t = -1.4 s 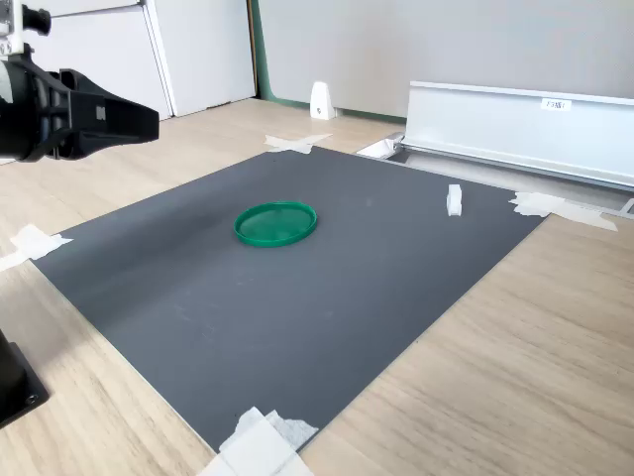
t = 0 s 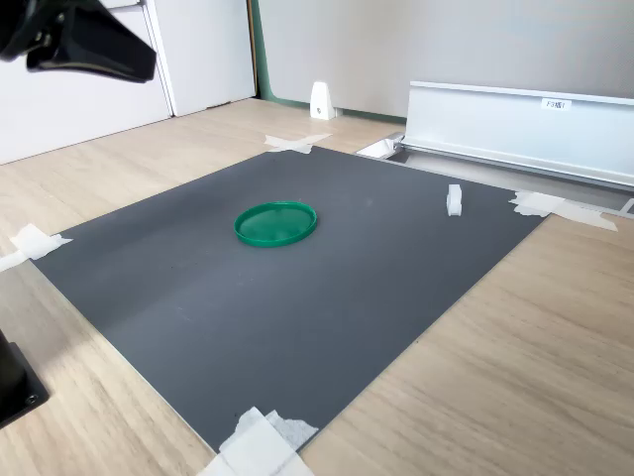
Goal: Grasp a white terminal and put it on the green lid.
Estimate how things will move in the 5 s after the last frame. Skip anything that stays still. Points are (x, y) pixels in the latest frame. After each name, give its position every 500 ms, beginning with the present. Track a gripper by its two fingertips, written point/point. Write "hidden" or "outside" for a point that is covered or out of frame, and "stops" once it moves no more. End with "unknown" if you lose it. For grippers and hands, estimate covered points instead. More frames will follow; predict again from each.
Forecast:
gripper: (151, 62)/(151, 62) (243, 25)/(243, 25) (372, 8)/(374, 7) (422, 0)/outside (447, 72)/(540, 57) (454, 148)/(538, 143) (444, 166)/(518, 161) (420, 134)/(496, 126) (420, 195)/(492, 188) (416, 198)/(485, 194) (434, 204)/(462, 203)

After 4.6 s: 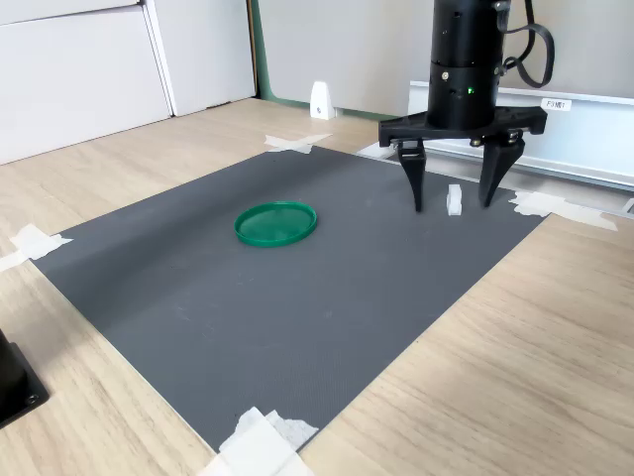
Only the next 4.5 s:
white terminal: (455, 200) (455, 200) (440, 61) (385, 112) (331, 163) (276, 213) stops
gripper: (413, 201)/(482, 198) (445, 205)/(454, 204) (432, 71)/(442, 68) (292, 69)/(302, 68) (273, 190)/(282, 188) (253, 216)/(291, 212) (247, 29)/(313, 6) outside (182, 8)/(182, 8) (141, 59)/(141, 59)

